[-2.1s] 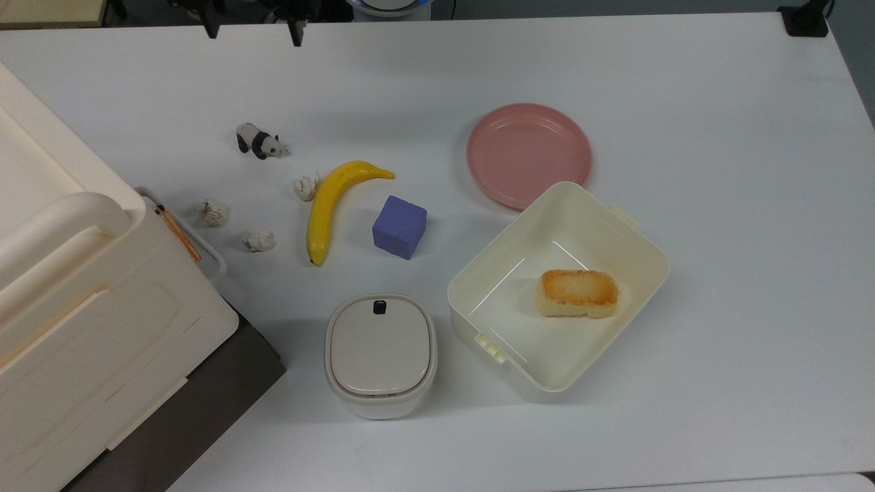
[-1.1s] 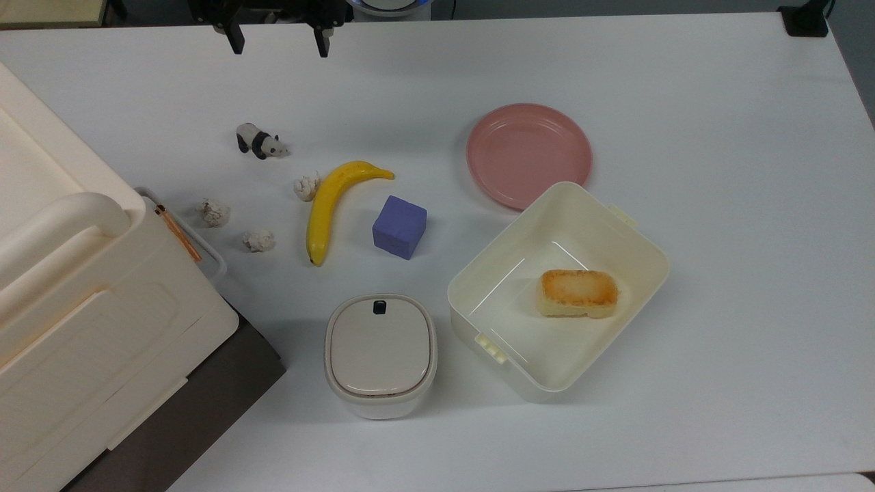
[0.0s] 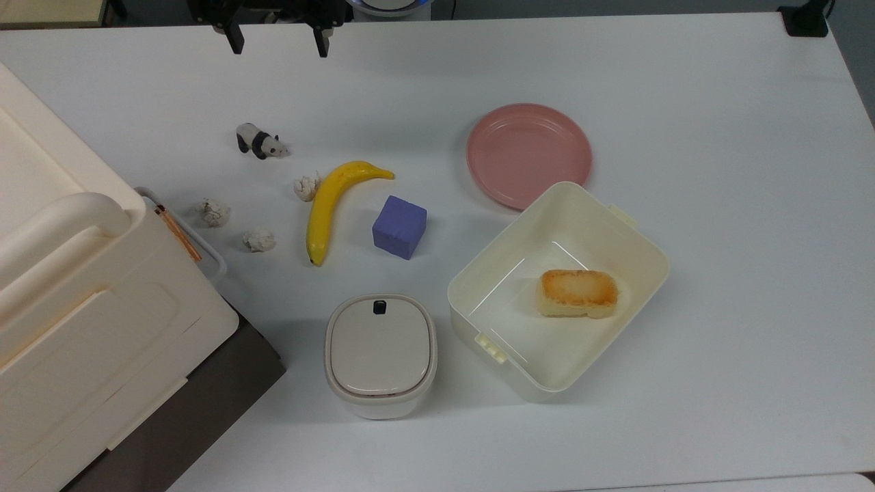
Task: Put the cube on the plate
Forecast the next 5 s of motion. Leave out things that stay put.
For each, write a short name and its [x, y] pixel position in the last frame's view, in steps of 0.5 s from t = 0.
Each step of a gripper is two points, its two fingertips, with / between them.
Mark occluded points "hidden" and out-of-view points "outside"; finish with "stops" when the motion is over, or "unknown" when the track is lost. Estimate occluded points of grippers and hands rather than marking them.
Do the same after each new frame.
black two-finger gripper: [238, 53]/[324, 56] [241, 55]/[325, 59] [241, 56]/[325, 60] [244, 54]/[327, 58] [260, 52]/[344, 53] [254, 49]/[339, 51] [259, 52]/[343, 54] [276, 67]/[359, 69] [324, 114]/[400, 120] [350, 165]/[419, 177] [365, 203]/[427, 215]

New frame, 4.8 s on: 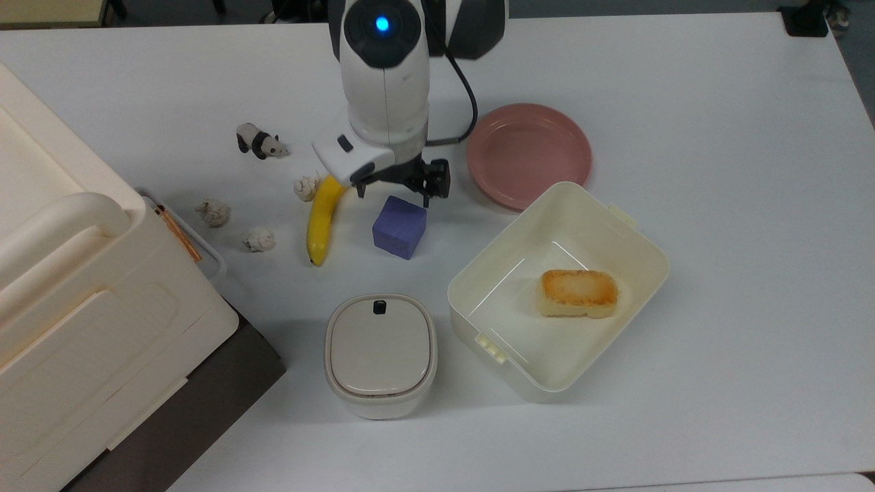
purple cube: [399, 227] [401, 228] [404, 220] [460, 172] [557, 135] [567, 139] [550, 151] stops
black two-finger gripper: [361, 195]/[425, 206] [372, 216]/[430, 230] [381, 217]/[429, 229] [437, 169]/[482, 175] [533, 134]/[580, 139] [540, 138]/[590, 144] [516, 146]/[570, 155] [504, 145]/[567, 156] [485, 122]/[557, 134] [364, 103]/[440, 115] [249, 60]/[324, 73]

